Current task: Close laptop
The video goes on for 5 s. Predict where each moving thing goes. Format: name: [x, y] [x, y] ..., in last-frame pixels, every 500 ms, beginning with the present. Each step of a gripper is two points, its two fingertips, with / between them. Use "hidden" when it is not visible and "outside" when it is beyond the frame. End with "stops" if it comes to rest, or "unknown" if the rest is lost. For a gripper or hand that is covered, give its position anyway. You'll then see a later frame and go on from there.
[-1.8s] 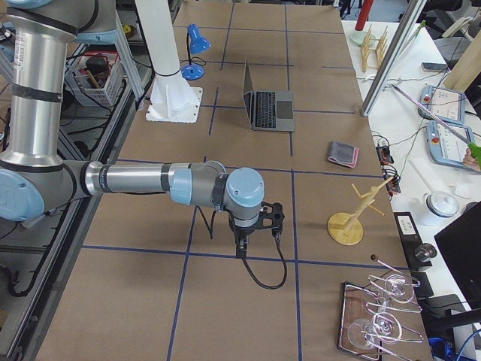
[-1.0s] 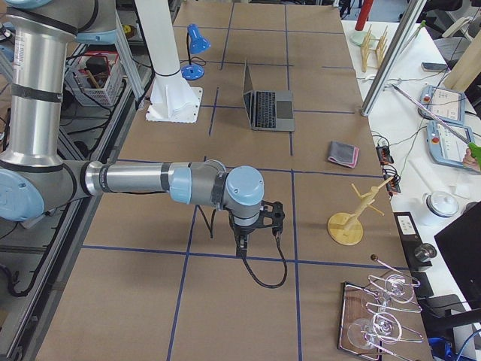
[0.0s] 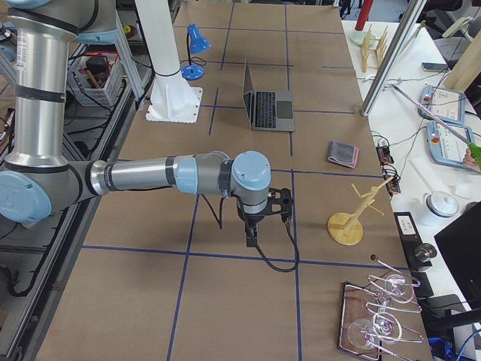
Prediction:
robot's left gripper: outside outside outside/[273, 1] [250, 15]/[254, 16] [233, 38]/[233, 38] [221, 53]/[222, 53] [220, 63]/[220, 64] [225, 71]/[225, 72] [230, 76]/[230, 76] [238, 74]/[239, 74] [250, 73]/[250, 73]
robot's right gripper: [252, 214]/[252, 241] [260, 200]/[260, 227] [266, 170]/[266, 195] [255, 130]/[253, 145] [235, 111]/[235, 112] [220, 99]/[220, 99] [217, 95]/[217, 95] [222, 97]/[222, 97] [230, 96]/[230, 96] [238, 98]/[238, 98] [249, 98]/[249, 98]

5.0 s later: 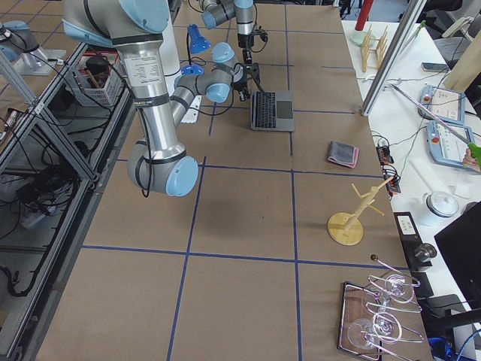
robot's left gripper: [250, 73]/[250, 73] [261, 75]/[261, 75] [273, 83]/[273, 83] [280, 89]/[280, 89] [283, 95]/[283, 95] [286, 92]/[286, 92] [289, 69]/[292, 72] [295, 33]/[297, 39] [292, 1]/[290, 9] outside outside
robot's right gripper: [249, 98]/[249, 98] [264, 102]/[264, 102] [273, 106]/[273, 106] [278, 109]/[278, 109] [284, 107]/[284, 107] [287, 104]/[287, 104] [289, 108]/[288, 112] [284, 127]/[287, 142] [280, 164]/[288, 182] [272, 196]/[280, 219] [263, 211]/[268, 235]

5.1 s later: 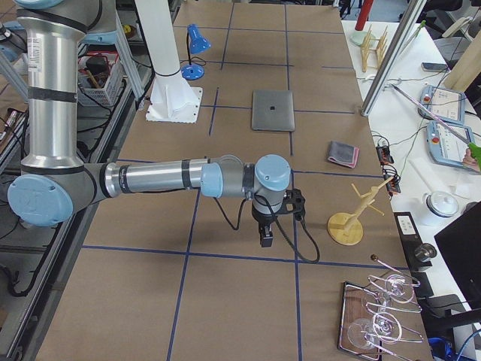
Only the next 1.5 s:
robot's right gripper: [260, 217]/[263, 242] [253, 233]/[252, 261] stops

